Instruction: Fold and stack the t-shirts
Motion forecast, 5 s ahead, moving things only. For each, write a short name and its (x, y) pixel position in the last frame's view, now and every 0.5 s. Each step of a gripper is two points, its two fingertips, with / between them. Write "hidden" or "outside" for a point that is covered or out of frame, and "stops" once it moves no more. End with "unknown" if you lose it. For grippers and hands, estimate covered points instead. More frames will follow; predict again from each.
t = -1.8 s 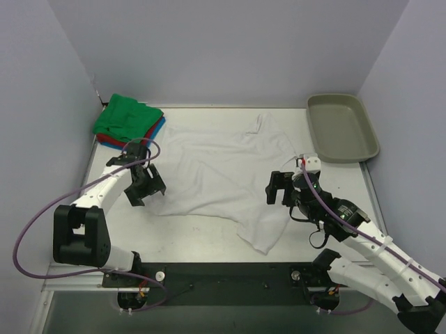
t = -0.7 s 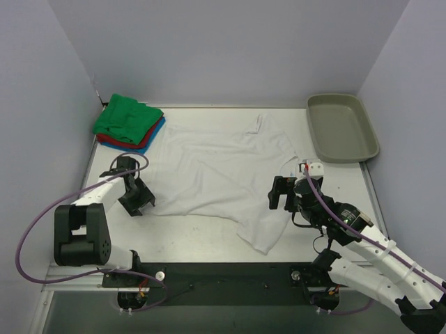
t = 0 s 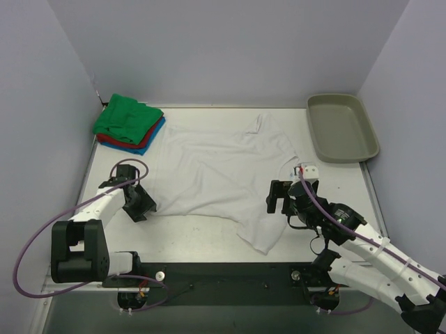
robot's left gripper: (145, 219)/(155, 210) (148, 212)/(148, 212) (149, 210)/(149, 210) (152, 208)/(152, 208) (152, 208)/(152, 208) (152, 208)/(152, 208) (149, 202)/(149, 202) (144, 191)/(144, 191) (146, 194)/(146, 194) (148, 193)/(148, 193) (150, 188)/(150, 188)
robot's right gripper: (267, 199)/(292, 198) (264, 218)/(285, 217) (260, 240)/(279, 239) (259, 243)/(272, 244) (256, 249)/(267, 249) (263, 249)/(265, 249) (270, 244)/(270, 244) (288, 224)/(288, 224) (301, 211)/(301, 211) (293, 198)/(293, 198) (281, 193)/(281, 193)

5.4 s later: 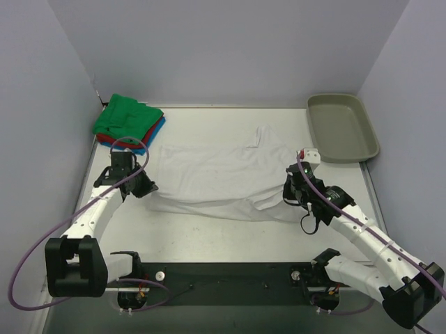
robot's left gripper: (156, 187)/(156, 187) (159, 187)/(159, 187) (158, 185)/(158, 185) (163, 185)/(163, 185) (156, 185)/(165, 178) (155, 186)/(163, 178) (160, 188)/(168, 181) stops
robot's right gripper: (286, 187)/(286, 187) (290, 185)/(290, 185) (286, 183)/(286, 183) (282, 175)/(282, 175) (281, 172)/(281, 172) (270, 161)/(292, 166) (255, 169)/(279, 171) (247, 185)/(270, 189) (241, 183)/(262, 187) (235, 175)/(256, 178) (248, 169)/(271, 170)

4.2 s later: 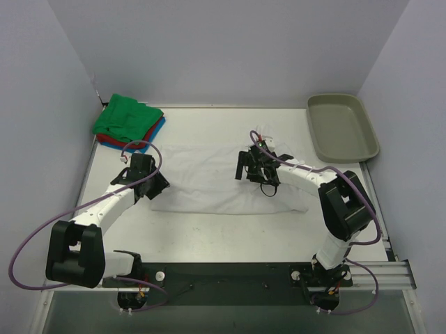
white t-shirt: (230, 177) (230, 177) (230, 176) (231, 177) (230, 184) (229, 190) (227, 208) (228, 216) stops
robot's left gripper: (160, 191)/(169, 184) (160, 191)/(168, 184) (159, 190)/(168, 183) (168, 197)/(177, 191) (172, 196)/(181, 191) (167, 204)/(175, 200) (159, 230)/(167, 225) (163, 234)/(171, 229) (152, 176)/(165, 168) (142, 183)/(158, 169) (151, 187)/(163, 176)
robot's right gripper: (238, 177)/(259, 181) (236, 172)/(258, 174) (258, 178)/(282, 179) (269, 195)/(292, 198) (268, 199)/(290, 203) (263, 207)/(286, 213) (268, 230)/(291, 237) (266, 232)/(291, 237) (258, 163)/(282, 168) (259, 148)/(282, 152) (265, 147)/(288, 151)

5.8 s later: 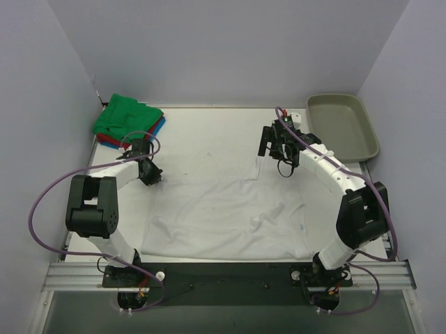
white t-shirt: (228, 216) (228, 216) (228, 216) (228, 216) (228, 216) (228, 216) (231, 212) (230, 217) (229, 221) (227, 226) (226, 229)
robot's left gripper: (159, 180)/(159, 180) (161, 183)/(161, 183) (160, 183)/(160, 183) (160, 183)/(160, 183) (160, 183)/(160, 183) (160, 183)/(160, 183) (154, 177)/(154, 177) (151, 183)/(151, 183) (151, 187)/(151, 187) (152, 196)/(152, 196) (153, 202)/(153, 202)
robot's right gripper: (264, 153)/(285, 157) (261, 153)/(280, 157) (258, 149)/(275, 153) (263, 151)/(273, 154) (262, 153)/(269, 155) (265, 154)/(265, 154) (282, 146)/(282, 146) (299, 167)/(299, 167) (295, 196)/(295, 196) (295, 211)/(295, 211) (292, 224)/(292, 224)

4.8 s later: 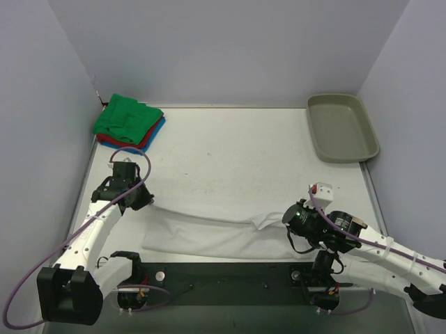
robot's left gripper: (152, 201)/(152, 201) (154, 205)/(154, 205) (143, 209)/(157, 198) (158, 189)/(172, 179) (174, 195)/(188, 188) (175, 198)/(189, 192) (176, 198)/(190, 192) (178, 199)/(191, 193) (179, 200)/(192, 194) (179, 200)/(192, 194) (180, 198)/(198, 191)
robot's right gripper: (294, 221)/(294, 221) (288, 234)/(289, 234) (276, 230)/(297, 232) (263, 208)/(282, 210) (274, 202)/(291, 206) (265, 211)/(283, 213) (254, 220)/(272, 221) (244, 233)/(262, 232) (244, 239)/(262, 238) (238, 231)/(257, 230) (268, 213)/(290, 217)

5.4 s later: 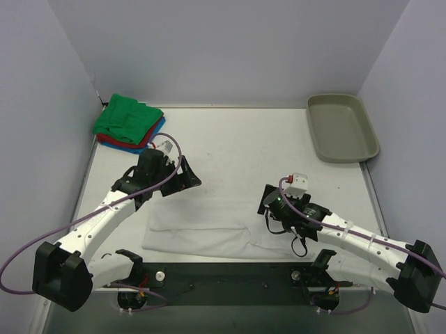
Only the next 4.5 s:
white t-shirt: (226, 228) (226, 228) (222, 217) (214, 199) (210, 188) (210, 182) (210, 182) (213, 181) (227, 181) (237, 189)
robot's left gripper: (182, 188)/(200, 181) (181, 188)/(200, 181) (172, 185)/(190, 177) (166, 185)/(184, 176) (164, 186)/(182, 178) (168, 183)/(185, 176) (184, 208)/(202, 203) (185, 218)/(204, 213) (217, 227)/(236, 226) (242, 234)/(262, 236)
robot's right gripper: (263, 204)/(287, 210) (255, 208)/(278, 214) (245, 192)/(267, 198) (224, 156)/(243, 162) (211, 124)/(227, 133) (223, 106)/(240, 111) (244, 133)/(264, 133) (250, 140)/(270, 138) (251, 147)/(272, 145) (255, 152)/(276, 150)

